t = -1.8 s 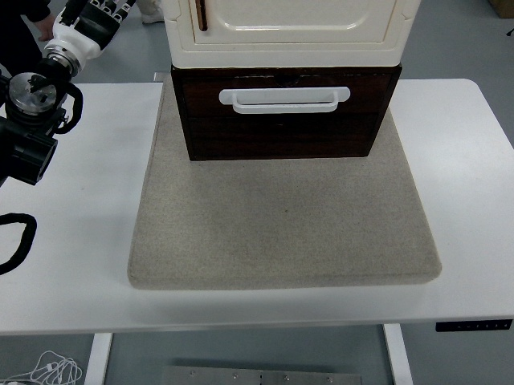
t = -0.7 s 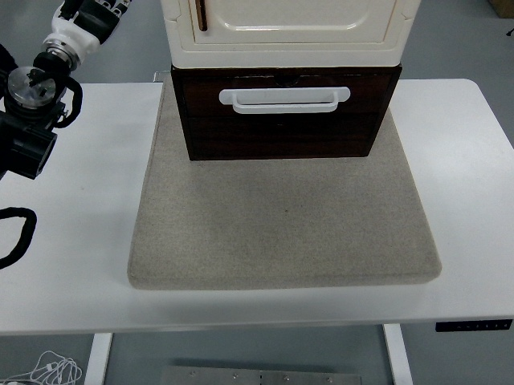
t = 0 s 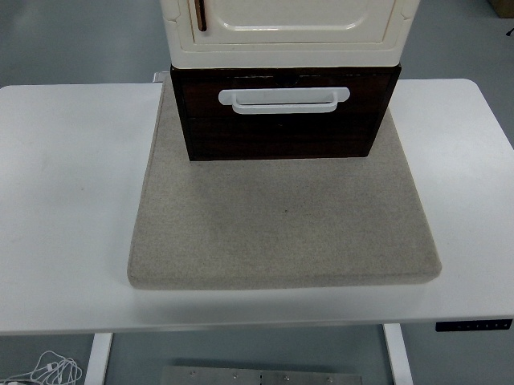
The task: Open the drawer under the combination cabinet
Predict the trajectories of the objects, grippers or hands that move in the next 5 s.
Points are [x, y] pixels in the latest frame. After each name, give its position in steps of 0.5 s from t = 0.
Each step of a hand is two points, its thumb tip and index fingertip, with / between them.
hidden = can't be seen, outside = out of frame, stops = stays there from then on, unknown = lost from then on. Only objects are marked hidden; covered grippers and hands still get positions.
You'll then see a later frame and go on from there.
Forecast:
black and white robot hand: outside outside outside [377, 100]/[425, 12] [343, 139]/[390, 63] [302, 168]/[334, 106] [321, 160]/[341, 95] [308, 150]/[324, 86] [299, 143]/[313, 79] [299, 142]/[315, 79] [291, 143]/[307, 84]

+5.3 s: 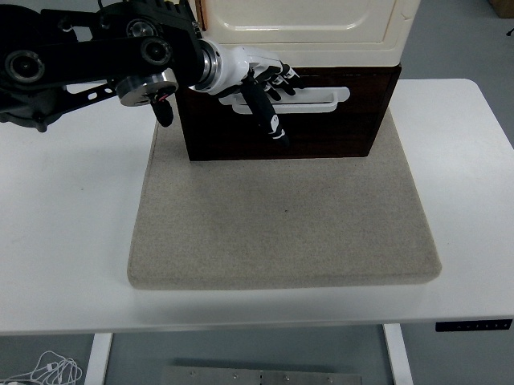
dark wooden drawer with white handle: [286, 94] [286, 94] [286, 95] [287, 101] [288, 107] [290, 111] [292, 116] [294, 121] stops
black and white robot hand: [286, 144]/[304, 87] [284, 152]/[306, 94] [280, 152]/[302, 99] [278, 162]/[307, 110] [280, 172]/[316, 121] [279, 180]/[320, 131] [278, 188]/[325, 140] [277, 194]/[331, 150] [302, 173]/[367, 121] outside outside

